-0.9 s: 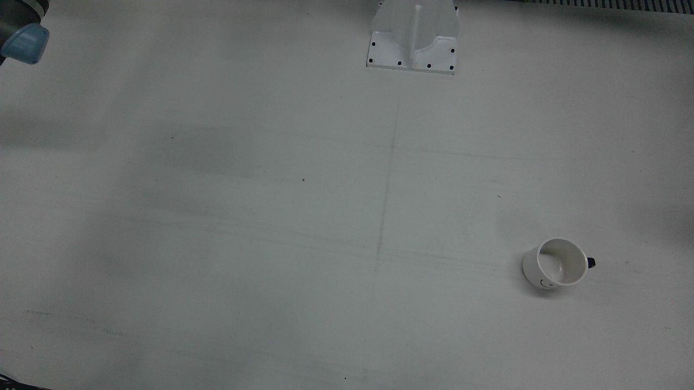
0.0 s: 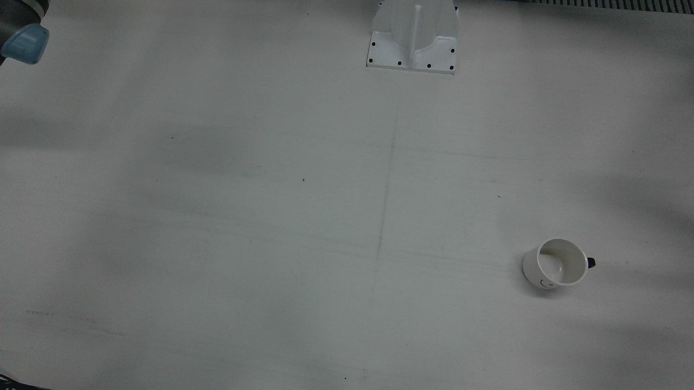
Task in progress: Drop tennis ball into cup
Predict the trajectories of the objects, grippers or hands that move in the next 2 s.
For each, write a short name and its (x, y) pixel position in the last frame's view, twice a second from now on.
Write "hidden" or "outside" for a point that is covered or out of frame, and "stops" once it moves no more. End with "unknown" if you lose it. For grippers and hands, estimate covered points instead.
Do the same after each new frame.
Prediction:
yellow tennis ball: hidden hidden (590, 253) (570, 260) (550, 268)

